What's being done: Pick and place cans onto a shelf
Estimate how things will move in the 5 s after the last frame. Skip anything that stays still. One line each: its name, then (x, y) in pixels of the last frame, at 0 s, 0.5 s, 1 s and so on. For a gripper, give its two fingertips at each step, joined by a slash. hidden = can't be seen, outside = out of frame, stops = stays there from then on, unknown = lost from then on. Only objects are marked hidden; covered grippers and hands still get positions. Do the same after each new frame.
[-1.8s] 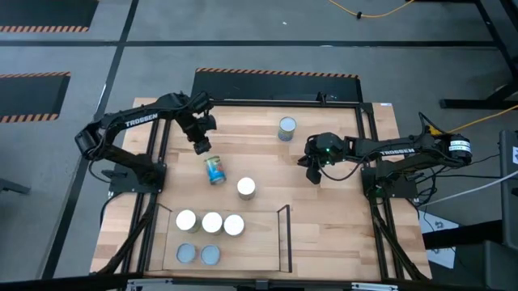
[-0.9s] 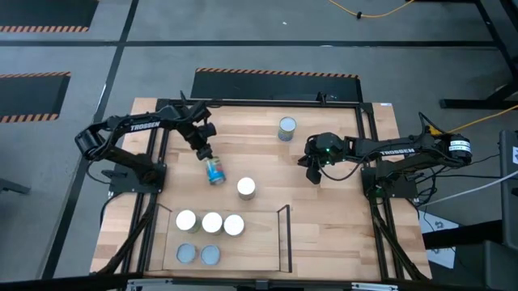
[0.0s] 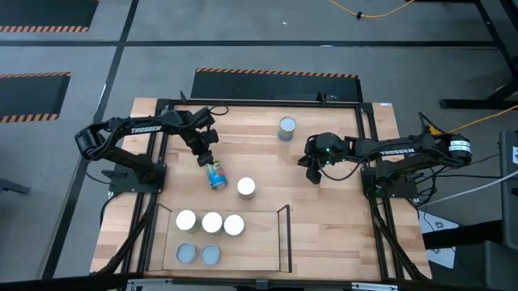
blue-labelled can: (215, 175) (216, 179) (216, 179) (219, 176) (222, 172) (225, 166) (229, 156) (233, 145) (238, 154) stops
robot's left gripper: (213, 162)/(213, 164) (213, 166)/(213, 167) (213, 167)/(213, 167) (213, 167)/(213, 167) (215, 167)/(215, 167) (224, 151)/(224, 151) (225, 133)/(225, 133) (231, 146)/(231, 146) (237, 159)/(237, 159) stops

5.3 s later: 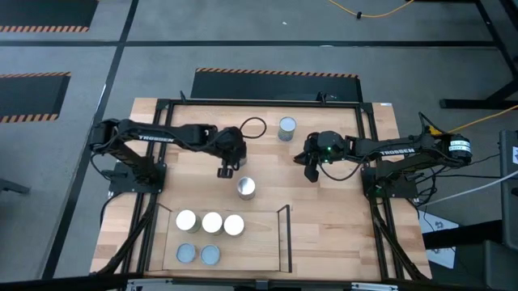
blue-labelled can: (238, 154) (238, 154) (238, 154) (238, 154) (238, 154) (238, 154) (238, 154) (238, 154) (237, 155) (243, 153) (249, 151)
robot's left gripper: (241, 156)/(241, 160) (236, 145)/(235, 149) (210, 145)/(210, 149) (205, 152)/(206, 156) (208, 156)/(208, 161) stops
robot's right gripper: (294, 161)/(294, 158) (285, 150)/(285, 147) (271, 121)/(272, 117) (241, 121)/(241, 117) (234, 133)/(235, 129) (234, 144)/(234, 141) (236, 143)/(236, 140) (236, 143)/(236, 140) (236, 146)/(236, 143) (236, 145)/(236, 144) (244, 139)/(244, 139)

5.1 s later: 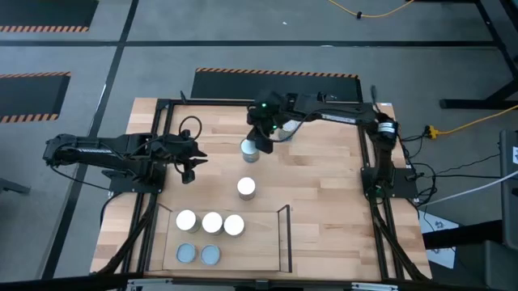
blue-labelled can: (250, 150) (260, 172) (257, 200) (257, 211) (256, 217) (256, 219) (256, 221) stops
robot's left gripper: (208, 156)/(208, 160) (208, 156)/(208, 161) (207, 157)/(208, 161) (208, 158)/(208, 163) (207, 163)/(207, 167) (207, 167)/(206, 171) (206, 168)/(206, 173) (206, 168)/(206, 173) (206, 168)/(206, 173) (206, 168)/(206, 173) (214, 166)/(213, 170)
robot's right gripper: (247, 138)/(247, 138) (259, 157)/(259, 157) (259, 185)/(259, 185) (258, 201)/(258, 201) (260, 208)/(260, 208) (259, 209)/(259, 209) (258, 211)/(260, 209) (258, 212)/(260, 210) (261, 217)/(262, 215) (265, 210)/(266, 207) (303, 150)/(305, 147)

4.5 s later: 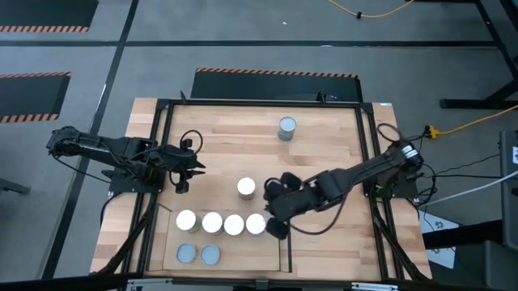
robot's left gripper: (206, 168)/(206, 173) (214, 166)/(213, 170) stops
robot's right gripper: (265, 210)/(266, 207) (303, 150)/(305, 147) (314, 108)/(316, 106) (296, 104)/(297, 102) (291, 112)/(292, 110) (290, 114)/(290, 112) (290, 114)/(290, 113) (290, 115)/(290, 113) (291, 121)/(291, 119) (290, 121)/(290, 120) (286, 115)/(287, 115)

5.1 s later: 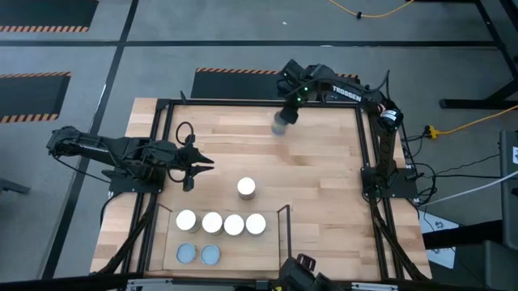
blue-labelled can: (281, 123) (258, 134) (246, 207) (237, 255) (236, 259) (236, 259) (236, 256) (237, 254) (240, 254) stops
robot's right gripper: (284, 113)/(284, 113) (265, 121)/(265, 121) (251, 191)/(251, 191) (243, 240)/(243, 240) (240, 247)/(240, 247) (240, 246)/(240, 246) (240, 242)/(240, 242) (243, 241)/(244, 241) (242, 242)/(242, 241) (241, 242)/(242, 241) (250, 252)/(250, 250)

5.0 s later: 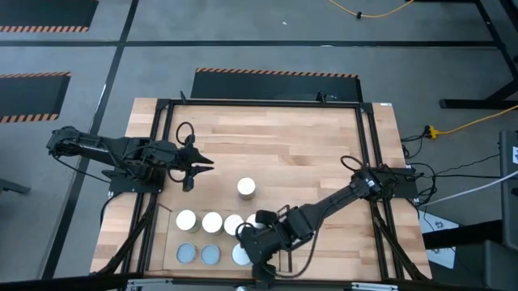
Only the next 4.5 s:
robot's left gripper: (214, 164)/(214, 168) (214, 164)/(214, 168) (214, 164)/(214, 168) (214, 164)/(214, 168) (214, 164)/(214, 168) (217, 163)/(217, 167) (201, 157)/(200, 162) (190, 158)/(189, 163) stops
robot's right gripper: (250, 252)/(250, 250) (262, 257)/(262, 256) (251, 259)/(251, 258) (245, 257)/(245, 256) (248, 260)/(248, 259) (244, 220)/(244, 218) (235, 191)/(236, 184) (237, 171)/(238, 164) (241, 174)/(242, 166) (243, 179)/(243, 171)

